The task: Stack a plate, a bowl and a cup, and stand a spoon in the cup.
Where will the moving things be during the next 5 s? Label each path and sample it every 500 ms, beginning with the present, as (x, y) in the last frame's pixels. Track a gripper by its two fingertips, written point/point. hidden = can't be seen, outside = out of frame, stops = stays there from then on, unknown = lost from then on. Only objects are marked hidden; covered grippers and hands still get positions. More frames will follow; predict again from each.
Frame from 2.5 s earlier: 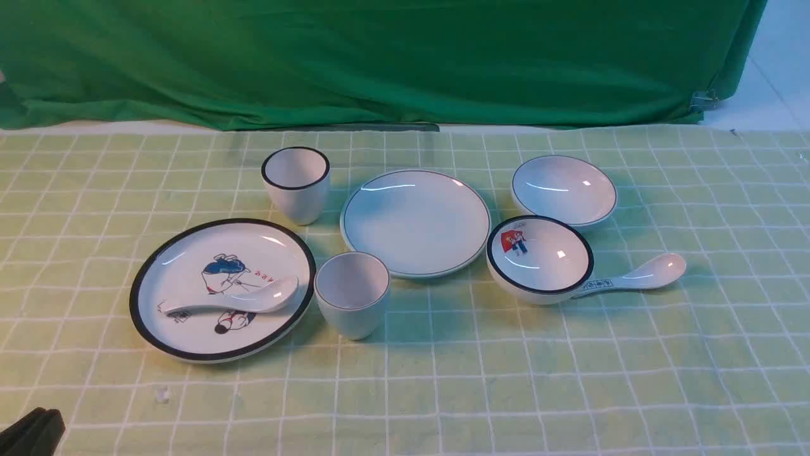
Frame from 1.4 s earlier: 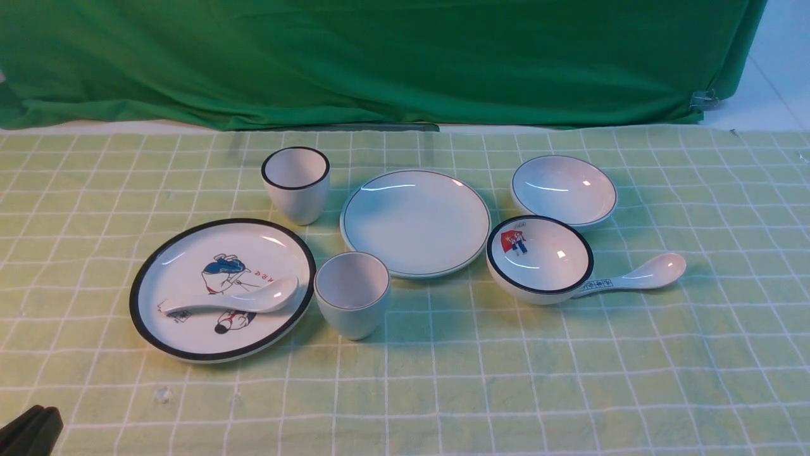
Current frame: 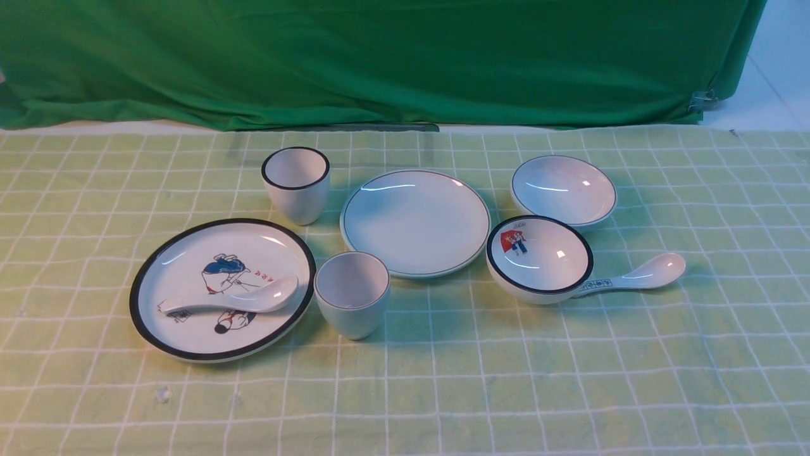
white bowl with thin rim: (564, 191) (564, 191) (564, 191) (564, 191) (564, 191) (564, 191) (557, 184) (479, 147) (415, 196) (411, 205) (410, 209)
robot's left gripper: outside (52, 102)/(54, 102) (162, 200)/(164, 200) (245, 203)/(246, 203) (266, 227)/(268, 227) (286, 234)/(288, 233) (287, 226)/(289, 226) (288, 216)/(289, 216) (287, 214)/(289, 214) (286, 208)/(288, 208) (307, 242)/(324, 244)
robot's right gripper: outside outside (700, 259)/(702, 258) (664, 331)/(665, 329) (661, 283)/(668, 281) (614, 174)/(653, 171) (617, 223)/(627, 223) (587, 120)/(593, 119) (466, 208)/(471, 206) (461, 212)/(469, 209) (451, 210)/(482, 198)

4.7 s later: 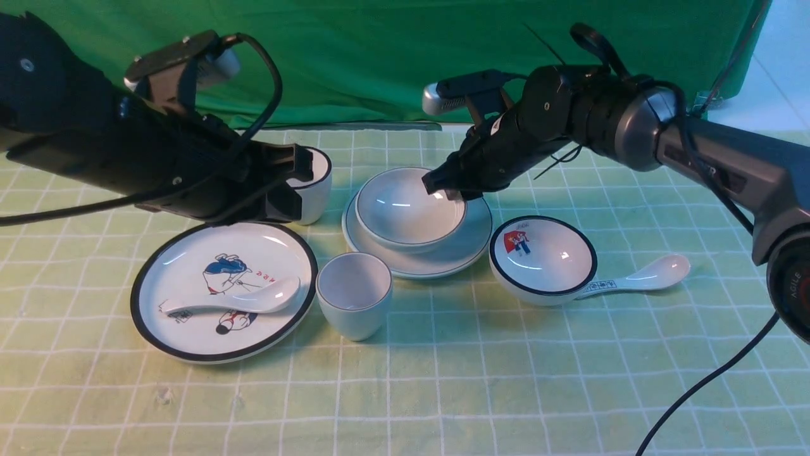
white cup with thin rim: (353, 294) (353, 294) (358, 281) (385, 219) (411, 156) (410, 168) (409, 180) (408, 193) (418, 202) stops
robot's left gripper: (287, 210)/(288, 210) (288, 247)/(325, 254) (303, 260)/(335, 267) (320, 256)/(323, 257) (381, 152)/(384, 152) (433, 194)/(436, 195) (399, 185)/(402, 186) (377, 179)/(381, 179) (385, 194)/(393, 196) (368, 139)/(412, 147) (282, 202)/(296, 204)
robot's right gripper: (458, 222)/(470, 218) (474, 153)/(509, 136) (605, 237)/(645, 205) (614, 248)/(657, 217) (614, 224)/(659, 195) (599, 239)/(642, 211) (599, 238)/(642, 209) (598, 237)/(641, 209) (598, 235)/(641, 207) (598, 235)/(641, 207) (599, 241)/(643, 214)

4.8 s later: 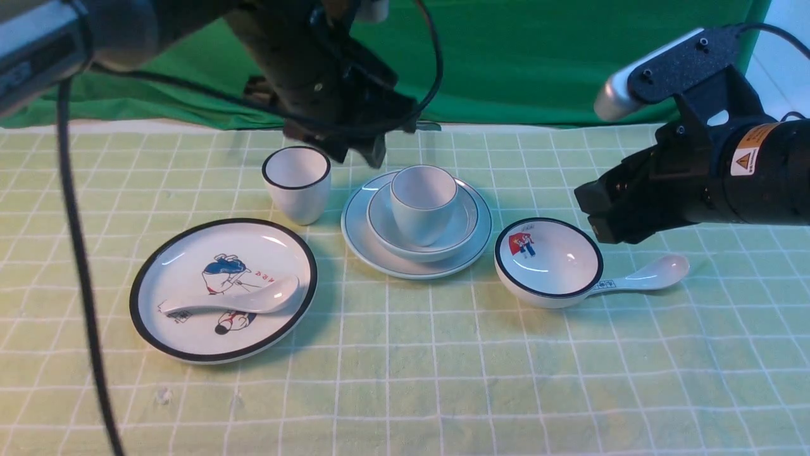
plain white spoon: (238, 298) (238, 298) (238, 298) (232, 291) (222, 294) (213, 296) (286, 231) (410, 130) (414, 157) (419, 169) (419, 171)
robot's left gripper: (335, 152)/(364, 158) (208, 275)/(210, 275) (207, 322)/(209, 322) (207, 211)/(209, 211) (191, 260)/(242, 247) (196, 282)/(220, 279) (290, 167)/(293, 167) (417, 98)/(420, 99) (415, 126)/(423, 129) (367, 37)/(388, 47) (124, 77)/(124, 78)
robot's right gripper: (599, 240)/(642, 212) (594, 234)/(638, 208) (590, 237)/(634, 212) (589, 236)/(633, 212) (589, 236)/(633, 212) (588, 236)/(632, 212) (596, 266)/(638, 239) (591, 262)/(634, 238) (592, 263)/(634, 238) (666, 220)/(682, 210) outside

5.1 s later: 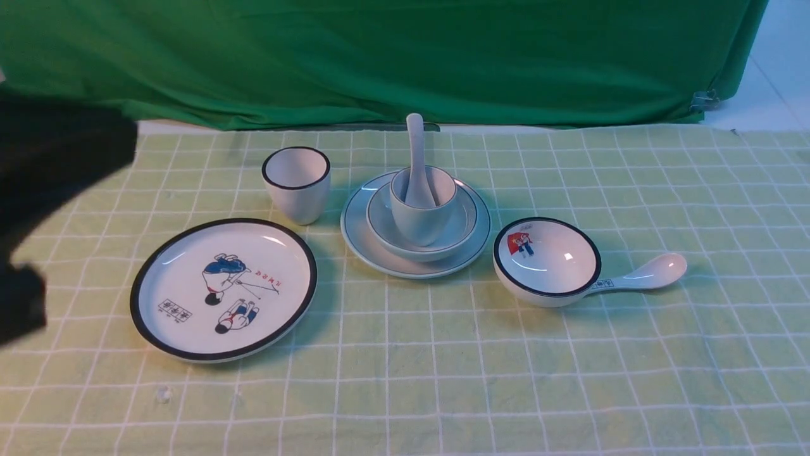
robot's left gripper: (95, 146)/(95, 146) (13, 271)/(14, 272) (24, 288)/(26, 289) (24, 288)/(26, 289) (24, 288)/(26, 289) (24, 287)/(26, 289) (24, 287)/(26, 289) (24, 287)/(26, 289) outside (30, 421)/(32, 422) (27, 416)/(30, 416)
robot's right gripper: outside (767, 328)/(774, 325) outside outside outside outside outside outside outside stops

